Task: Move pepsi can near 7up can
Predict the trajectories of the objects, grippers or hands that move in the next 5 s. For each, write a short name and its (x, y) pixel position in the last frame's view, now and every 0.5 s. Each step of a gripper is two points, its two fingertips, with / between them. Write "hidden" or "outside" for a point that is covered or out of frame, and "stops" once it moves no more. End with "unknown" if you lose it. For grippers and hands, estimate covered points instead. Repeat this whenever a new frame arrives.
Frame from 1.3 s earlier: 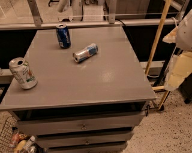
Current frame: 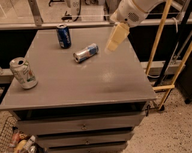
blue pepsi can: (63, 36) (63, 36) (63, 36) (63, 36) (63, 36) (63, 36) (63, 36) (63, 36) (58, 36) (51, 38) (51, 46)
robot gripper with yellow fingers: (107, 52)/(111, 19) (104, 52)/(109, 19) (91, 49)/(100, 18) (75, 44)/(88, 18) (64, 42)/(77, 18) (58, 40)/(70, 18) (54, 39)/(67, 19) (56, 36)/(62, 25) (52, 36)/(56, 26) (46, 38)/(50, 27) (47, 48)/(48, 33)

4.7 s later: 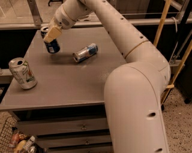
blue pepsi can: (50, 40) (51, 48) (52, 55) (51, 58) (50, 61) (48, 64) (45, 65) stops
robot gripper with yellow fingers: (45, 41)/(48, 29) (48, 50)/(48, 35) (49, 56)/(47, 40) (49, 60)/(46, 43) (48, 63)/(46, 46) (45, 66)/(43, 49) (42, 67)/(41, 50) (41, 68)/(40, 50) (41, 68)/(40, 50) (44, 71)/(40, 47) (52, 74)/(43, 40)

